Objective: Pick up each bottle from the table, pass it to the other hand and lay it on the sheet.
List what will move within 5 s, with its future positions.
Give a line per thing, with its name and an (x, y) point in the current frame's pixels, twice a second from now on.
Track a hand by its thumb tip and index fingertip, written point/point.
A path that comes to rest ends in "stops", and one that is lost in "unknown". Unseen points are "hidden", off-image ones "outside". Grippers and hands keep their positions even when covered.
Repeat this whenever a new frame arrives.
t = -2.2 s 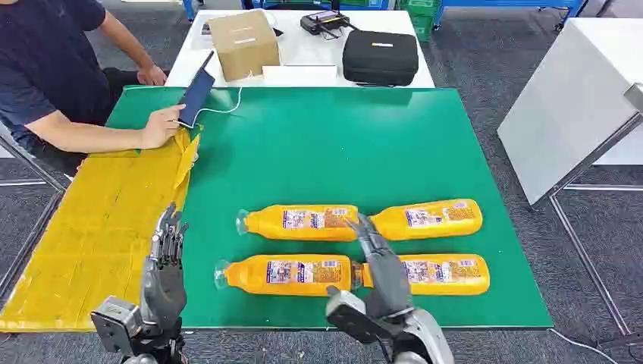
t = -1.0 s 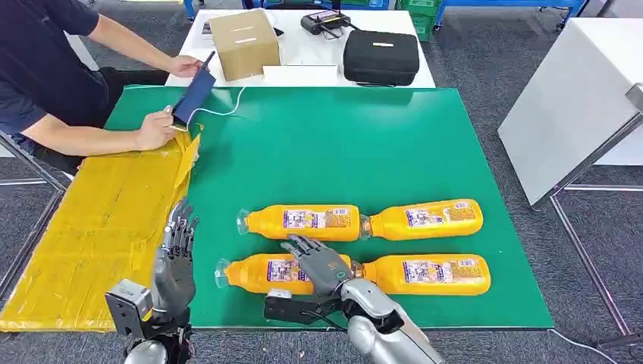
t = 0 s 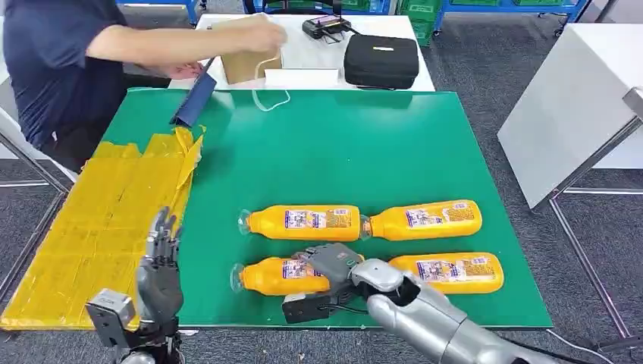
orange bottle: (299, 276) (276, 246) (278, 235) (255, 246) (224, 263) (192, 280) (179, 277) (180, 260) (162, 246) (126, 229) (117, 222)
white charging cable: (268, 88) (298, 65) stops
left robot hand: (144, 261)/(166, 208) (152, 268)/(146, 211) (200, 273)/(176, 210) (226, 286)/(198, 217) (233, 293)/(208, 229) (239, 300)/(219, 241) (234, 292)/(206, 245) (220, 275)/(177, 242) (187, 249)/(145, 218) (168, 233)/(147, 198) (179, 232)/(175, 197)
right robot hand: (306, 296)/(295, 255) (292, 283)/(293, 227) (285, 277)/(301, 216) (271, 288)/(280, 226) (255, 302)/(251, 239) (239, 316)/(221, 251) (233, 320)/(215, 251) (234, 317)/(225, 242) (256, 299)/(263, 221) (292, 246)/(303, 184) (303, 221)/(308, 167)
human hand on the left: (278, 46)/(285, 37) (327, 20)/(334, 26) (337, 21)/(344, 27) (341, 23)/(347, 29) (340, 23)/(347, 28) (339, 22)/(347, 27) (282, 36)/(290, 41) (188, 60)/(196, 66) (150, 75)/(161, 80) stops
human hand on the right: (201, 67)/(197, 75) (188, 68)/(197, 65) outside outside outside outside outside (299, 14)/(308, 8) (228, 18)/(239, 9) (135, 63)/(146, 58) (105, 93)/(117, 91)

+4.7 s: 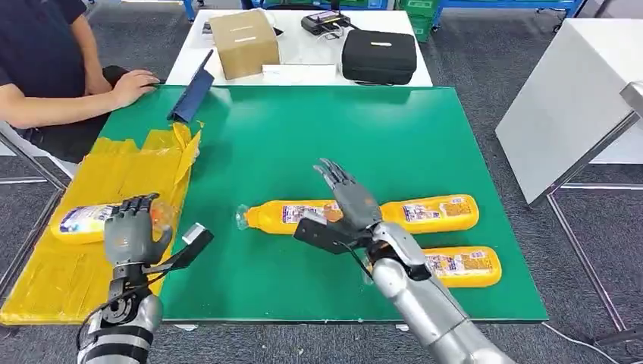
orange bottle: (111, 221) (121, 223) (144, 227) (114, 219) (91, 155) (90, 95) (145, 101) stops
orange bottle: (301, 216) (301, 216) (301, 216) (301, 216) (301, 216) (302, 216) (302, 214) (288, 197) (247, 179) (223, 183) (180, 220)
left robot hand: (169, 230)/(157, 195) (186, 233)/(187, 198) (208, 232)/(212, 198) (174, 207)/(200, 171) (147, 196)/(183, 154) (128, 190)/(169, 144) (123, 192)/(167, 147) (128, 197)/(164, 156) (154, 224)/(172, 172) (199, 246)/(183, 185) (213, 258)/(191, 181)
right robot hand: (306, 218)/(314, 167) (301, 222)/(304, 168) (297, 227)/(301, 178) (299, 227)/(304, 178) (303, 229)/(306, 188) (308, 232)/(308, 198) (315, 232)/(310, 200) (303, 226)/(302, 186) (271, 220)/(278, 169) (255, 229)/(259, 174) (222, 263)/(216, 203)
human hand on the left: (146, 73)/(159, 79) (148, 73)/(162, 79) (112, 118)/(121, 124) (83, 174)/(73, 198) (85, 149)/(88, 172) (99, 111)/(114, 131) (120, 112)/(115, 138) (95, 143)/(90, 155) (95, 144)/(90, 157) stops
human hand on the right: (104, 92)/(116, 90) (106, 93)/(117, 91) (104, 99)/(112, 104) (91, 99)/(98, 107) (110, 83)/(118, 86) (133, 68)/(143, 66) (144, 69)/(158, 67) (159, 76)/(171, 68) stops

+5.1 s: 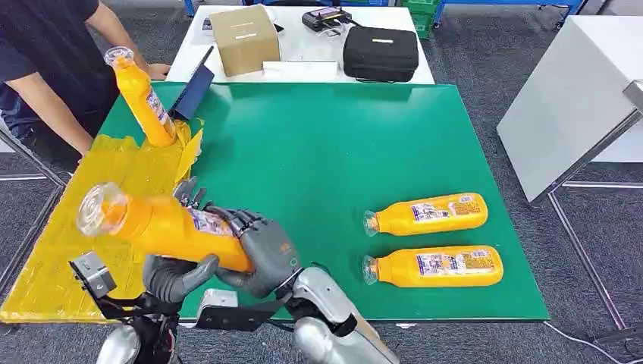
orange bottle: (171, 229) (150, 249) (156, 242) (167, 231) (164, 241) (161, 251) (166, 245) (174, 208) (166, 203) (109, 196) (21, 137)
left robot hand: (214, 259)/(193, 180) (201, 269)/(183, 204) (204, 259)/(177, 212) (206, 246)/(181, 202) (193, 257)/(176, 208) (180, 269)/(171, 213) (170, 267)/(162, 211) (134, 229)/(112, 177) (54, 206)/(55, 152) (58, 204)/(67, 142) (68, 203)/(77, 140)
right robot hand: (215, 272)/(206, 209) (203, 284)/(189, 222) (206, 288)/(192, 220) (239, 292)/(233, 217) (302, 294)/(302, 222) (365, 296)/(371, 226) (416, 313)/(423, 240) (436, 333)/(435, 255) (446, 312)/(449, 245) (466, 303)/(476, 243) (469, 294)/(482, 240)
human hand on the left: (93, 147)/(87, 160) (94, 147)/(88, 158) (94, 147)/(88, 158) (95, 147)/(89, 158) (95, 148)/(89, 159) (96, 148)/(90, 159) (94, 148)/(89, 159) (96, 144)/(93, 154) (102, 142)/(107, 152) (88, 173)/(82, 196) (34, 135)/(39, 156)

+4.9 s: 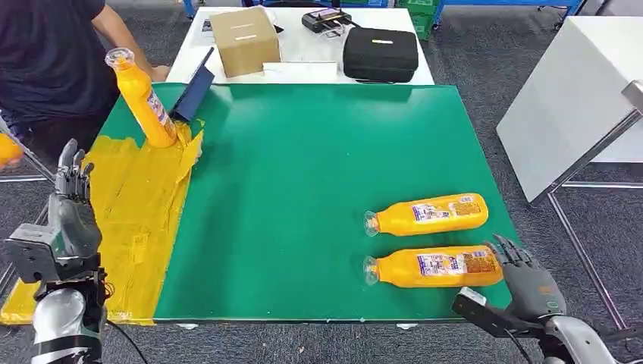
orange bottle: (2, 149) (95, 88) (113, 99) stops
orange bottle: (436, 266) (435, 265) (434, 267) (440, 279) (424, 262) (354, 193) (324, 175) (265, 191) (187, 229) (140, 253) (137, 253)
left robot hand: (66, 203)/(74, 141) (76, 203)/(87, 139) (74, 200)/(87, 137) (79, 197)/(96, 140) (90, 205)/(115, 149) (140, 226)/(180, 159) (194, 252)/(210, 165) (215, 264)/(212, 168) (215, 268)/(196, 171) (215, 269)/(186, 177) (216, 268)/(186, 189)
right robot hand: (472, 297)/(485, 242) (457, 283)/(467, 229) (448, 290)/(438, 242) (458, 302)/(445, 257) (440, 292)/(436, 243) (356, 232)/(384, 177) (328, 216)/(356, 162) (286, 231)/(303, 171) (235, 266)/(235, 198) (203, 289)/(193, 213) (200, 293)/(192, 214)
human hand on the left: (12, 138)/(16, 161) (120, 124)/(130, 136) (125, 134)/(134, 143) (100, 133)/(99, 143) (96, 149)/(91, 160) stops

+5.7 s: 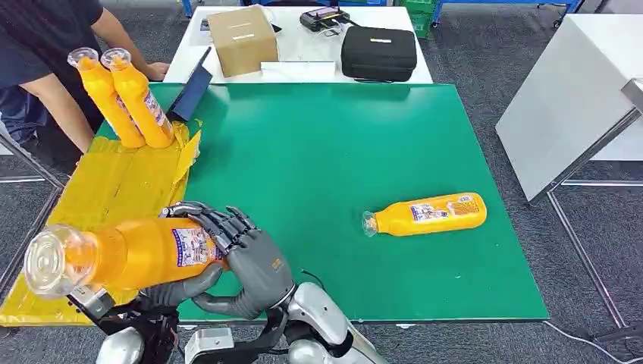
orange bottle: (133, 254) (123, 242) (102, 217) (137, 244) (141, 265) (167, 270) (168, 254) (167, 255) (166, 257) (163, 257) (125, 245)
left robot hand: (218, 267)/(186, 206) (199, 245)/(167, 196) (162, 222)/(133, 187) (144, 264)/(138, 216) (144, 286)/(147, 239) (169, 292)/(176, 238) (185, 285)/(172, 228) (187, 274)/(171, 226) (93, 258)/(101, 206) (19, 249)/(51, 192) (31, 256)/(76, 199)
right robot hand: (195, 299)/(191, 214) (205, 301)/(203, 216) (216, 306)/(215, 223) (243, 298)/(248, 215) (260, 292)/(268, 210) (261, 293)/(267, 210) (263, 289)/(270, 208) (263, 288)/(271, 206) (340, 285)/(353, 214) (422, 285)/(442, 222) (503, 285)/(533, 224)
human hand on the left: (92, 147)/(86, 158) (92, 147)/(86, 158) (92, 147)/(86, 158) (92, 147)/(86, 158) (92, 147)/(86, 158) (96, 147)/(90, 158) (99, 148)/(93, 159) (99, 149)/(93, 160) (86, 140)/(87, 153) (88, 153)/(93, 170) (118, 223)/(111, 246)

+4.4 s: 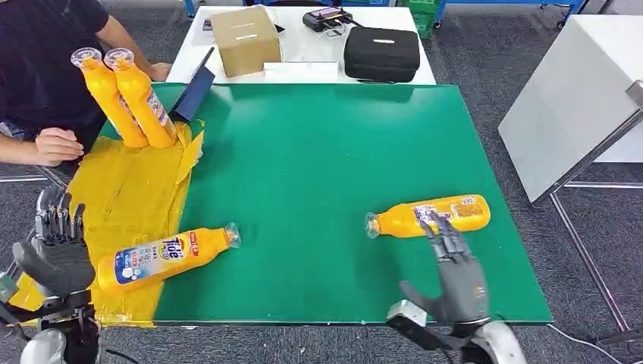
orange bottle: (166, 257) (154, 254) (8, 208) (52, 148) (88, 100) stops
orange bottle: (429, 215) (429, 215) (429, 215) (429, 215) (429, 215) (429, 215) (427, 215) (427, 231) (412, 221) (357, 172) (366, 133)
left robot hand: (17, 246)/(45, 190) (28, 257)/(73, 199) (44, 252)/(86, 197) (51, 245)/(95, 191) (58, 237)/(102, 185) (61, 228)/(106, 179) (72, 218)/(116, 171) (88, 206)/(132, 163) (87, 210)/(130, 167) (68, 236)/(113, 188) (68, 247)/(117, 197)
right robot hand: (402, 284)/(419, 220) (502, 289)/(532, 227) (505, 269)/(535, 212) (481, 257)/(503, 203) (460, 243)/(475, 193) (449, 221)/(462, 179) (451, 241)/(436, 191) (468, 263)/(443, 215) (450, 249)/(441, 205) (379, 212)/(389, 171) (356, 196)/(398, 150)
human hand on the left: (74, 134)/(82, 148) (144, 231)/(138, 256) (15, 188)/(3, 206) (55, 150)/(60, 164) (86, 120)/(103, 131) (85, 121)/(91, 130) (94, 148)/(88, 159) stops

